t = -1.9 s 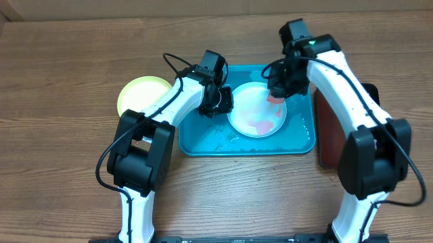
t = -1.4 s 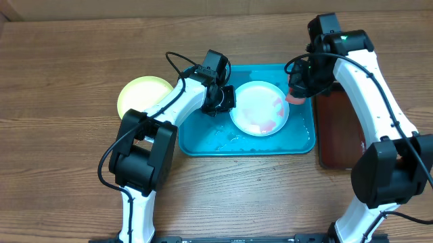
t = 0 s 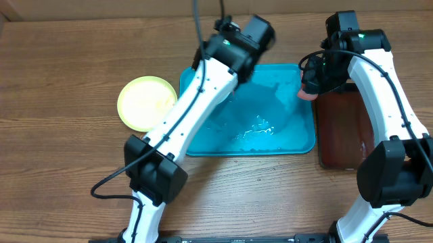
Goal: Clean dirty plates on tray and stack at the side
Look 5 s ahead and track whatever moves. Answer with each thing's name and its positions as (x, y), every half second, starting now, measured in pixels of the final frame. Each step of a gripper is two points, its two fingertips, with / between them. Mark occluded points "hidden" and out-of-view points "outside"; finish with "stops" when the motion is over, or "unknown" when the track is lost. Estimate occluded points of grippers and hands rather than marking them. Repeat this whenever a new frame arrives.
light blue plate: hidden (211, 67) (214, 74) (218, 84) (216, 84) (198, 85) (164, 86) (152, 93) (150, 101) stops
red sponge with dark scouring pad: (307, 88) (324, 91) (344, 94) (348, 94) (348, 94) (348, 94) (349, 93) (349, 92) (349, 92) (350, 97) (347, 107)
robot's left gripper: (199, 60)/(199, 60) (193, 66)/(193, 66) (204, 80)/(204, 80) (206, 71)/(206, 71) (215, 66)/(215, 66) (177, 81)/(178, 81) (123, 85)/(123, 85) (125, 104)/(125, 104) (121, 112)/(122, 112) (107, 112)/(123, 107) (146, 68)/(165, 68)
robot's right gripper: (309, 87)/(309, 87) (328, 87)/(328, 87) (349, 92)/(349, 92) (351, 92)/(351, 92) (351, 92)/(351, 92) (351, 91)/(351, 91) (351, 91)/(351, 91) (351, 90)/(351, 90) (351, 90)/(351, 90) (351, 91)/(351, 91) (348, 105)/(350, 106)

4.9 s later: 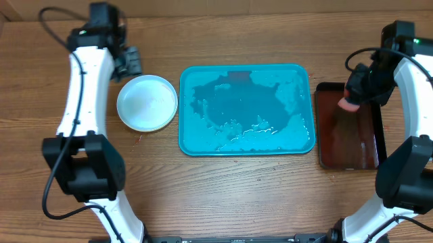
red sponge with dark scouring pad: (350, 101) (342, 116) (340, 120) (338, 123) stops
robot's left gripper: (122, 73)/(141, 69) (176, 64)/(196, 68) (173, 62)/(204, 68) (173, 62)/(204, 68) (173, 62)/(204, 68) (173, 62)/(204, 68) (173, 62)/(204, 68) (173, 62)/(204, 68) (173, 62)/(204, 68) (171, 63)/(202, 69) (144, 24)/(183, 35)
robot's right gripper: (351, 99)/(351, 99) (338, 120)/(344, 122) (348, 93)/(361, 99) (362, 82)/(401, 101) (363, 83)/(402, 103) (356, 89)/(400, 97) (339, 125)/(376, 129) (325, 134)/(359, 138) stops

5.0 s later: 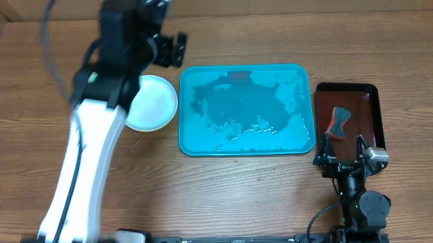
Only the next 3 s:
robot's left gripper: (140, 26)/(179, 37) (98, 98)/(142, 102) (109, 135)/(149, 136) (117, 142)/(154, 144) stops

